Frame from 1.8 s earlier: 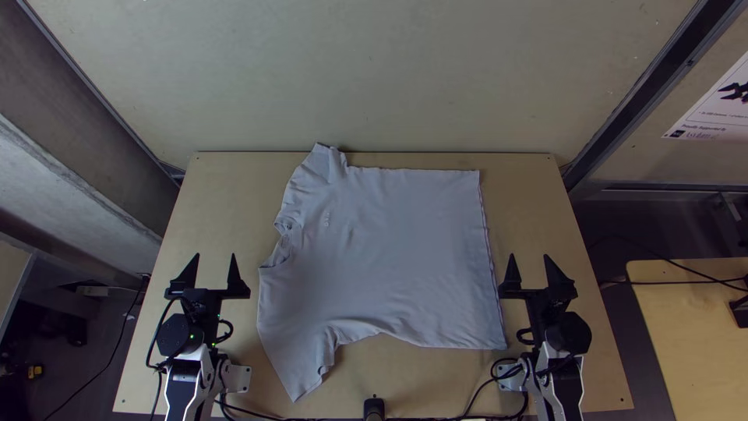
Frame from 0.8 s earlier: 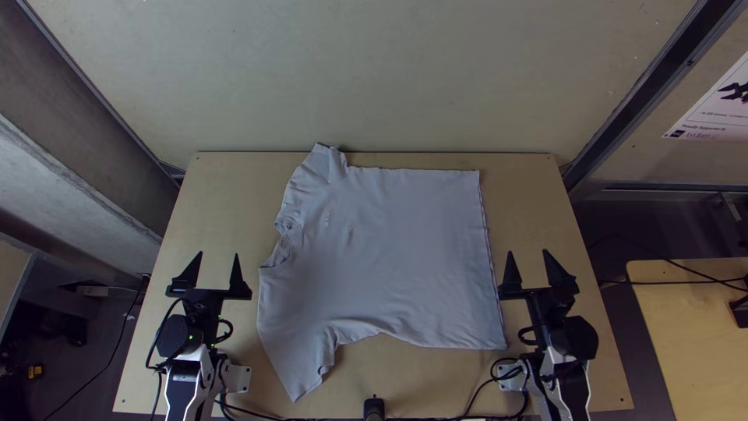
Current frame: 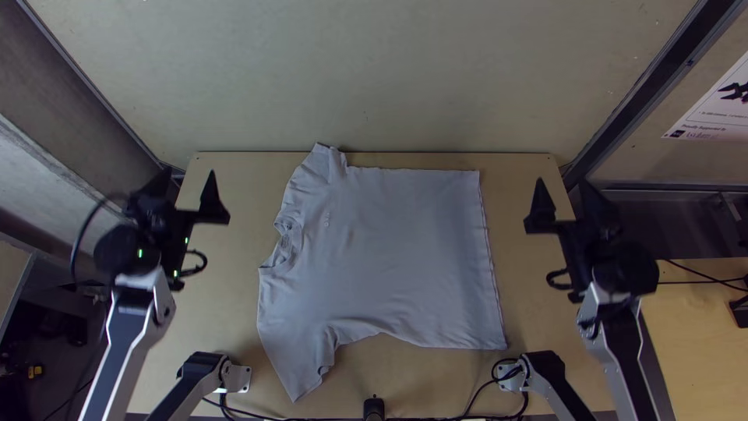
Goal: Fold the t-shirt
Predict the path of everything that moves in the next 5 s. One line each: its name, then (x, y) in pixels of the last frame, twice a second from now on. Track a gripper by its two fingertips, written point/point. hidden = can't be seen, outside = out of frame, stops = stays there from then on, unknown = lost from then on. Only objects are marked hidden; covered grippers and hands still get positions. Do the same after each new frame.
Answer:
light grey t-shirt: (375, 261) (375, 261) (375, 261) (375, 261) (375, 261) (375, 261) (375, 261) (375, 261) (375, 258) (375, 252) (375, 244)
robot's left gripper: (178, 163)/(225, 168) (225, 125)/(263, 130) (258, 140)/(289, 142) (273, 153)/(301, 156) (282, 165)/(308, 168) (287, 165)/(313, 168) (286, 167)/(313, 169) (284, 167)/(310, 169) (283, 166)/(309, 168) (283, 152)/(283, 152) (280, 144)/(280, 144)
robot's right gripper: (535, 174)/(579, 174) (519, 122)/(558, 126) (492, 125)/(525, 131) (482, 132)/(511, 140) (475, 141)/(503, 149) (468, 154)/(495, 161) (463, 160)/(488, 167) (458, 166)/(483, 174) (459, 166)/(484, 174) (463, 147)/(488, 155) (469, 142)/(496, 149)

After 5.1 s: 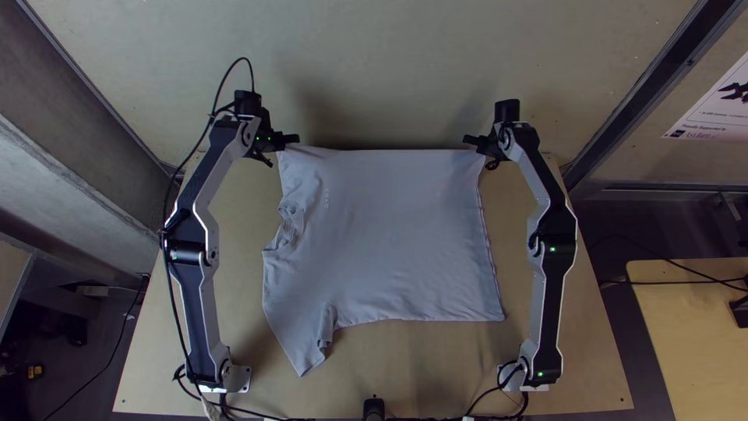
light grey t-shirt: (375, 242) (375, 250) (375, 259) stops
robot's left gripper: (278, 142)/(278, 142) (275, 164)/(275, 164) (268, 187)/(268, 187) (252, 225)/(282, 223) (249, 228)/(278, 226) (240, 281)/(271, 284) (248, 334)/(280, 334) (261, 338)/(293, 337) (267, 337)/(299, 341) (268, 331)/(300, 337) (263, 318)/(295, 322)
robot's right gripper: (471, 144)/(498, 151) (473, 167)/(501, 174) (479, 184)/(509, 190) (476, 209)/(506, 215) (496, 197)/(527, 205) (507, 226)/(543, 234) (491, 250)/(526, 255) (488, 255)/(523, 261) (486, 257)/(520, 262) (484, 293)/(517, 298) (479, 311)/(512, 314)

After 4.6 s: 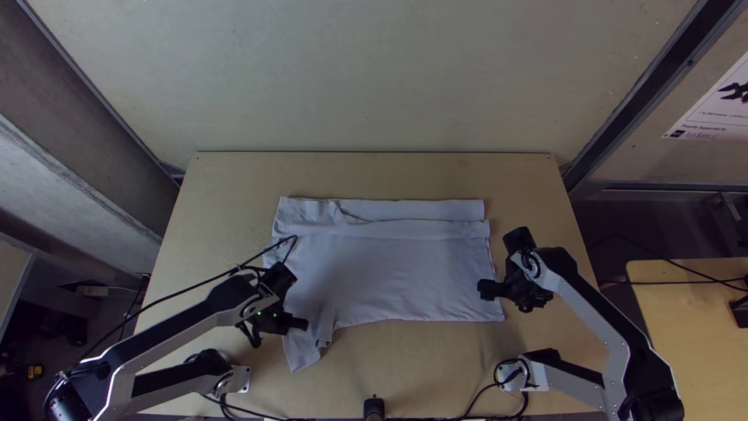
light grey t-shirt: (376, 264) (377, 259) (378, 254) (379, 247) (380, 237) (379, 234) stops
robot's left gripper: (268, 327)/(300, 333) (262, 317)/(295, 321) (255, 305)/(287, 305) (242, 277)/(275, 276) (266, 240)/(266, 240) (270, 222)/(270, 222) (263, 206)/(292, 205) (252, 204)/(273, 194) (256, 232)/(270, 224) (259, 234)/(274, 228) (281, 235)/(296, 230)
robot's right gripper: (484, 298)/(517, 302) (477, 311)/(509, 314) (476, 302)/(508, 306) (481, 271)/(513, 276) (475, 241)/(506, 245) (471, 216)/(499, 222) (470, 212)/(499, 217) (482, 197)/(512, 203) (483, 198)/(515, 203) (481, 204)/(512, 208) (474, 208)/(505, 212)

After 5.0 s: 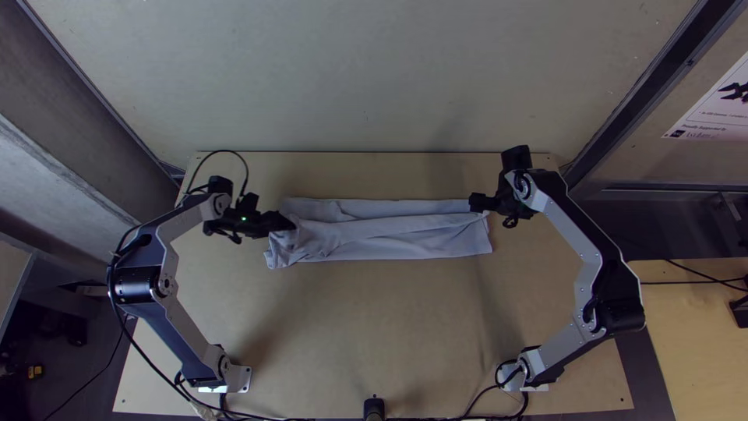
light grey t-shirt: (378, 230) (381, 230) (366, 231) (309, 233) (309, 232) (310, 231) (324, 230) (337, 230) stops
robot's left gripper: (281, 235)/(296, 230) (308, 235)/(327, 230) (288, 239)/(310, 232) (210, 237)/(238, 232) (192, 214)/(226, 222) (236, 196)/(269, 211) (290, 205)/(319, 220) (355, 221)/(384, 222) (390, 218)/(419, 216) (376, 196)/(406, 195) (279, 158)/(313, 160)
robot's right gripper: (474, 208)/(505, 212) (472, 211)/(503, 214) (470, 213)/(501, 217) (470, 209)/(500, 213) (474, 205)/(505, 210) (482, 211)/(513, 216) (483, 214)/(514, 220) (481, 218)/(512, 223) (475, 228)/(506, 232) (481, 213)/(512, 218) (518, 155)/(558, 157)

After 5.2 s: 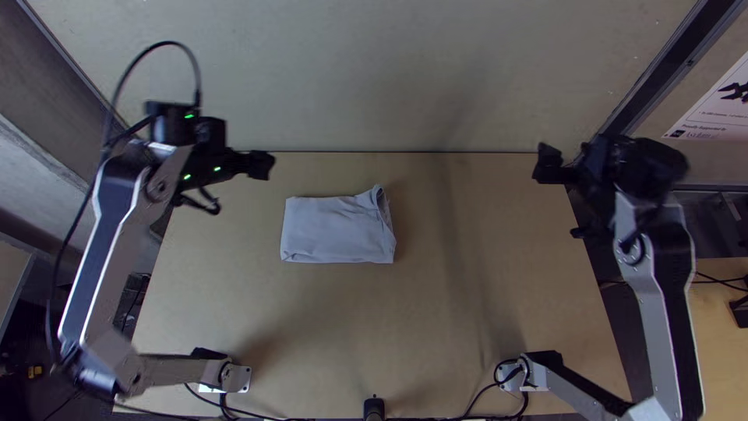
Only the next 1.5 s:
robot's left gripper: (240, 154)/(278, 159) (163, 190)/(211, 197) (174, 238)/(220, 243) (208, 255)/(245, 259)
robot's right gripper: (537, 141)/(582, 142) (611, 186)/(675, 185) (565, 245)/(618, 243) (508, 254)/(545, 253)

